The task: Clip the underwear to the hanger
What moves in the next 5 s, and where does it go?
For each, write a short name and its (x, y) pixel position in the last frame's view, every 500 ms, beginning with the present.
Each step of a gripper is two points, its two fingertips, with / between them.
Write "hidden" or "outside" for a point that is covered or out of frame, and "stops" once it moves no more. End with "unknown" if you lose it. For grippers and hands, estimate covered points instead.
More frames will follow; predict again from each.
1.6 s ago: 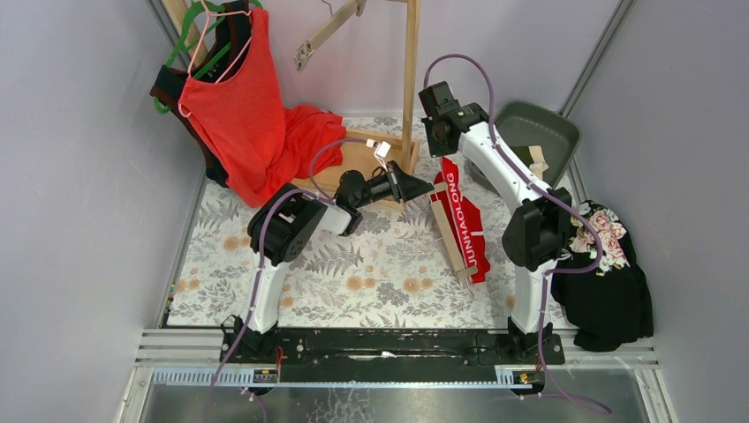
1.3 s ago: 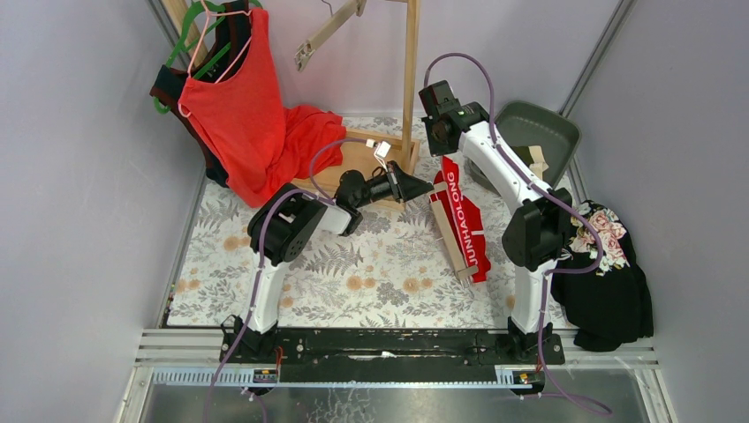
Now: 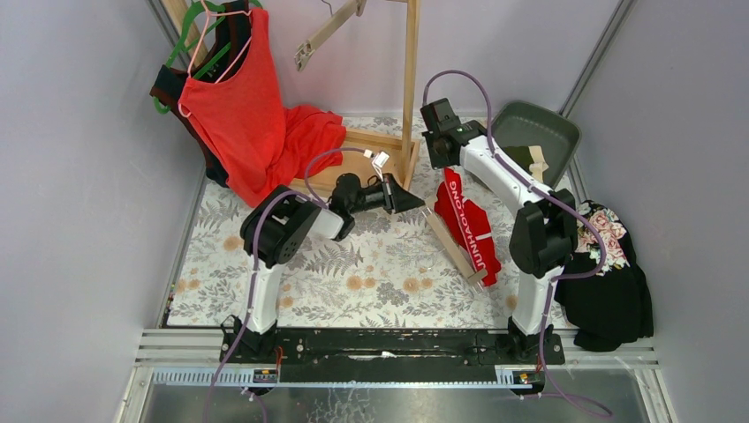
red underwear with white lettering: (467, 227) (461, 224) (455, 222) (457, 215) (462, 217) (461, 216) (463, 213) (465, 209) (463, 204) (459, 200) (456, 197)
wooden clip hanger: (455, 247) (447, 245) (438, 244) (445, 235) (452, 233) (450, 233) (454, 233) (460, 231) (459, 228) (452, 223) (449, 221)
robot's left gripper: (422, 200)/(422, 200) (407, 212)/(408, 212) (401, 201)/(402, 201) (407, 191)/(407, 191) (416, 189)/(417, 189) (416, 191)/(417, 192) (414, 205)/(414, 205) (416, 206)/(417, 206) (407, 197)/(408, 197) (396, 193)/(401, 192) (384, 197)/(389, 196)
robot's right gripper: (443, 163)/(443, 163) (426, 174)/(426, 174) (417, 167)/(417, 167) (419, 158)/(419, 158) (431, 161)/(431, 161) (449, 155)/(449, 155) (451, 161)/(451, 161) (447, 163)/(447, 163) (442, 158)/(442, 158) (439, 160)/(439, 160) (426, 154)/(448, 153)

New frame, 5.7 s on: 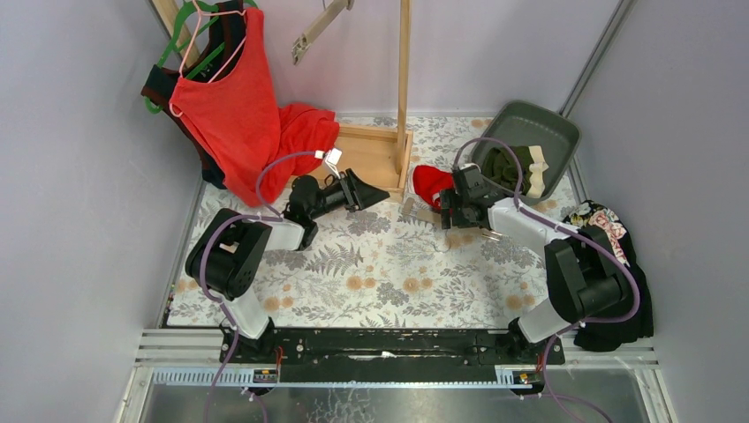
red underwear with white lettering: (454, 196) (454, 206) (453, 219) (453, 227) (454, 227) (454, 228) (454, 231) (450, 242) (440, 250) (433, 254) (430, 256)
wooden clip hanger: (449, 221) (441, 230) (433, 239) (428, 243) (428, 243) (428, 243) (427, 246) (421, 250) (409, 251) (399, 249) (394, 248)
robot's left gripper: (382, 192)/(387, 191) (381, 191)/(386, 190) (378, 196)/(384, 195) (369, 198)/(377, 196) (367, 201)/(378, 196) (366, 206)/(371, 195) (367, 205)/(369, 194) (369, 209)/(372, 197) (367, 208)/(378, 196) (373, 209)/(385, 197) (377, 207)/(386, 198)
robot's right gripper: (447, 223)/(472, 221) (437, 224)/(461, 225) (414, 250)/(437, 251) (403, 230)/(427, 224) (413, 239)/(434, 227) (409, 248)/(428, 237) (413, 241)/(421, 237) (405, 245)/(413, 242) (396, 238)/(405, 237) (388, 237)/(397, 236) (383, 237)/(392, 236)

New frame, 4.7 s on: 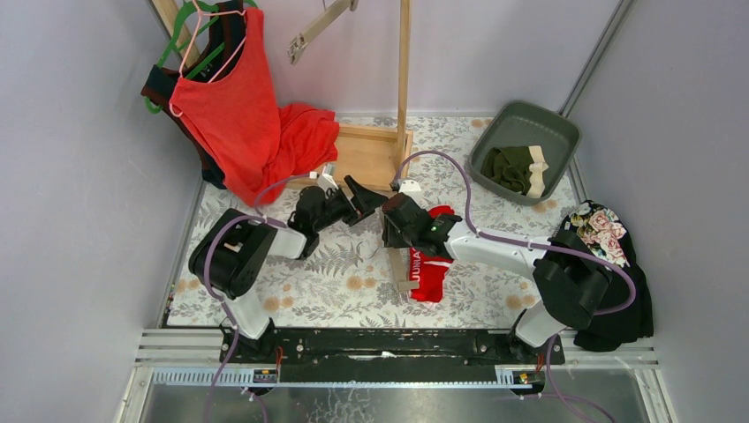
red underwear with white lettering: (432, 255) (429, 256) (428, 256) (425, 258) (418, 263) (415, 263) stops
wooden clip hanger: (396, 248) (393, 248) (392, 248) (389, 250) (381, 251) stops
robot's left gripper: (375, 208)/(387, 197) (378, 205)/(387, 196) (384, 197)/(384, 196) stops
robot's right gripper: (385, 236)/(394, 235) (383, 237)/(392, 236) (382, 237)/(391, 236) (385, 223)/(412, 220) (429, 215)/(457, 214) (426, 246)/(450, 241) (413, 241)/(434, 244) (426, 231)/(448, 236) (433, 232)/(456, 219) (437, 249)/(449, 220) (435, 263)/(436, 236)

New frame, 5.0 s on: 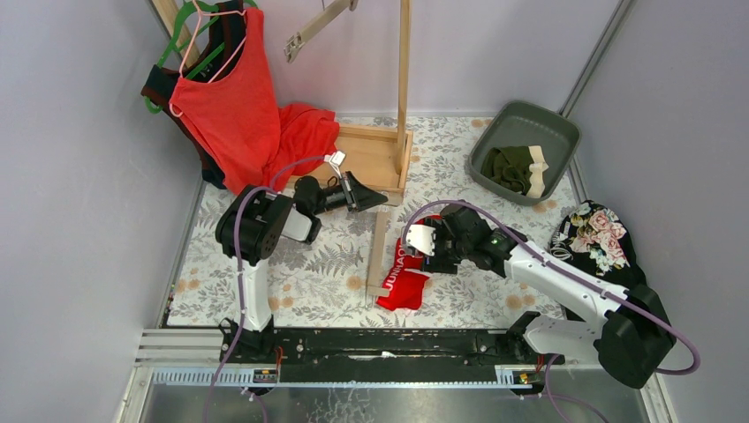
red underwear with white lettering: (411, 264) (408, 265) (408, 265) (407, 263) (404, 260) (408, 257) (410, 255) (411, 251) (412, 250) (412, 251) (420, 246)
wooden clip hanger: (377, 254) (375, 254) (374, 254) (374, 254) (372, 253) (374, 252) (376, 249) (379, 246) (382, 246) (384, 248) (394, 241)
robot's left gripper: (385, 195)/(385, 195) (385, 195)/(385, 195) (385, 195)/(385, 195) (385, 196)/(385, 196) (385, 198)/(385, 198) (384, 199)/(384, 199) (385, 197)/(385, 197) (388, 198)/(388, 198) (391, 198)/(392, 198) (396, 201)/(397, 201) (397, 209)/(401, 208)
robot's right gripper: (434, 262)/(435, 235) (425, 262)/(424, 242) (419, 257)/(419, 249) (409, 222)/(409, 222) (411, 204)/(411, 204) (415, 197)/(415, 197) (418, 191)/(418, 191) (415, 187)/(415, 187) (413, 184)/(413, 184) (413, 186)/(413, 186) (417, 173)/(417, 173)

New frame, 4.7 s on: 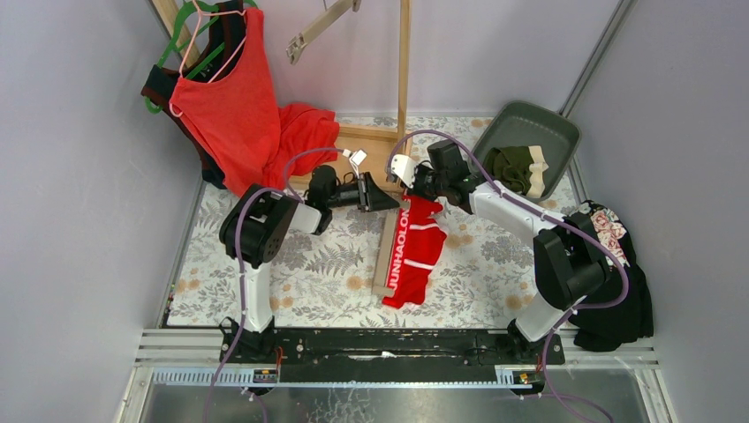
red underwear with white lettering: (414, 252) (426, 239) (430, 232) (431, 229) (431, 229) (431, 228) (408, 202) (385, 176) (340, 148) (296, 120) (290, 90)
wooden clip hanger: (387, 248) (400, 235) (405, 226) (406, 223) (406, 222) (408, 222) (397, 181) (373, 156) (328, 124) (284, 92) (277, 62)
robot's left gripper: (396, 203)/(399, 202) (385, 206)/(391, 205) (383, 221)/(389, 218) (390, 234)/(397, 233) (403, 232)/(411, 232) (410, 238)/(412, 238) (395, 198)/(395, 198) (366, 177)/(368, 177) (306, 168)/(307, 168) (276, 114)/(278, 114) (275, 85)/(276, 85)
robot's right gripper: (413, 186)/(413, 186) (422, 171)/(422, 171) (428, 164)/(428, 164) (430, 162)/(430, 162) (430, 162)/(430, 162) (434, 162)/(434, 162) (440, 161)/(464, 142) (463, 134)/(501, 122) (464, 134)/(503, 125) (460, 133)/(499, 123) (455, 137)/(492, 126)

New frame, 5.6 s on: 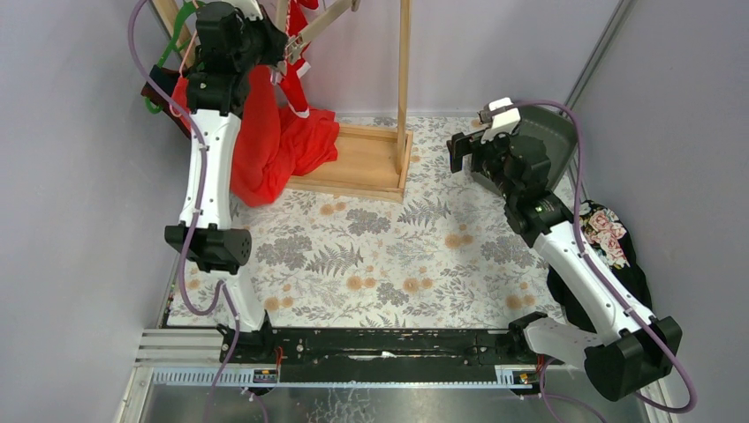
red underwear with white lettering: (295, 53) (298, 51) (302, 48) (304, 50) (306, 66) (302, 77) (293, 68) (293, 66) (298, 61) (292, 63) (288, 64)
wooden clip hanger: (281, 26) (285, 21) (289, 16) (292, 12) (290, 13) (289, 19) (279, 18) (280, 20) (279, 21) stops
robot's left gripper: (275, 35)/(276, 35) (279, 21)/(280, 21) (280, 19)/(282, 19) (271, 16)/(291, 13) (246, 17)/(274, 11) (233, 5)/outside (307, 25)/(345, 24) (331, 46)/(367, 40) (327, 48)/(363, 40) (315, 41)/(351, 35) (325, 31)/(326, 30)
robot's right gripper: (449, 141)/(485, 128) (445, 145)/(479, 131) (448, 145)/(481, 131) (438, 143)/(463, 131) (412, 125)/(441, 110) (406, 125)/(434, 114) (410, 123)/(439, 114) (413, 132)/(442, 124) stops

